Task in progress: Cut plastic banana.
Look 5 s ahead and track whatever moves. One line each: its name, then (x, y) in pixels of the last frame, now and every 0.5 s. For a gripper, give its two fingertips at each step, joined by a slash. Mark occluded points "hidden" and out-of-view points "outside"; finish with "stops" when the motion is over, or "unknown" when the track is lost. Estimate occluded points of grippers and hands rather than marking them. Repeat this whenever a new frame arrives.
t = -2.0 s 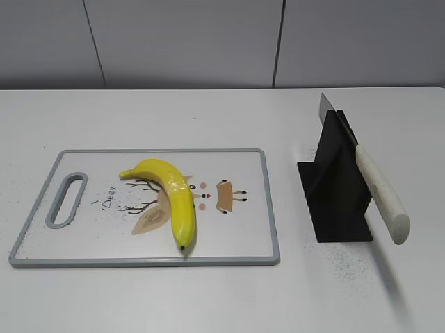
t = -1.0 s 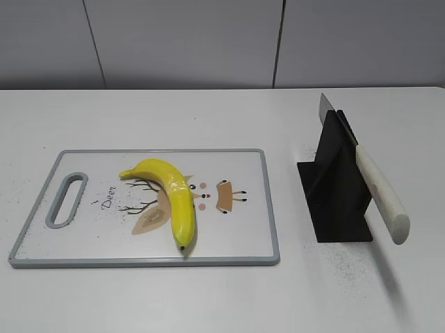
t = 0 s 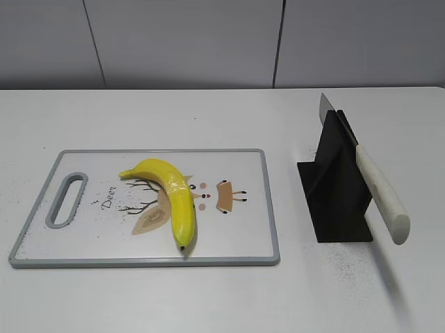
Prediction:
white-handled kitchen knife: (360, 160) (360, 160) (360, 160) (360, 160) (360, 160) (360, 159) (362, 155) (372, 134) (381, 96) (343, 74) (285, 81)
robot's right gripper: outside outside outside outside (377, 207)/(433, 200) (365, 224)/(402, 219) (377, 221)/(392, 220) (388, 192)/(404, 192) (408, 138)/(425, 138) (412, 119)/(423, 111) (360, 104)/(363, 94)

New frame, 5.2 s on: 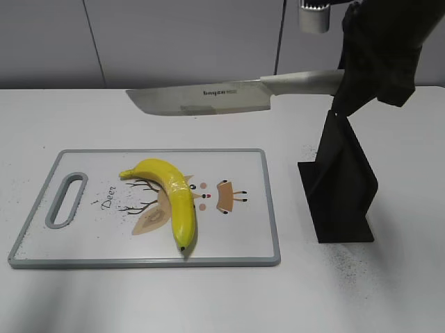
white-handled kitchen knife: (254, 93) (211, 110) (202, 108) (198, 111) (196, 114) (194, 118) (193, 117) (205, 124) (234, 92) (283, 77) (337, 86)
robot's left gripper: outside (86, 83)/(82, 123) (106, 110)/(104, 124) (108, 126)/(108, 126) (123, 206)/(123, 206) (118, 178)/(118, 178) (109, 143)/(109, 145) (119, 120)/(122, 163) (47, 86)/(77, 107) outside outside
robot's right gripper: (342, 107)/(342, 96) (297, 116)/(294, 106) (290, 115)/(287, 105) (280, 125)/(278, 116) (267, 202)/(265, 194) (268, 172)/(266, 164) (275, 126)/(273, 117) (278, 118)/(275, 109) (294, 105)/(298, 97) (311, 68)/(323, 66) (360, 124)/(375, 124)

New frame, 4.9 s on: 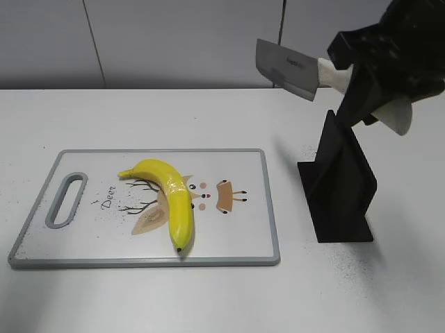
white-handled kitchen knife: (325, 82) (373, 100) (419, 124) (409, 128) (382, 147) (369, 159) (363, 167) stops
robot's right gripper: (350, 116)/(364, 115) (403, 142)/(420, 143) outside (443, 182)/outside (402, 187)/(419, 188) (385, 197)/(401, 198) (357, 192)/(407, 194) (382, 138)/(440, 132) outside outside outside

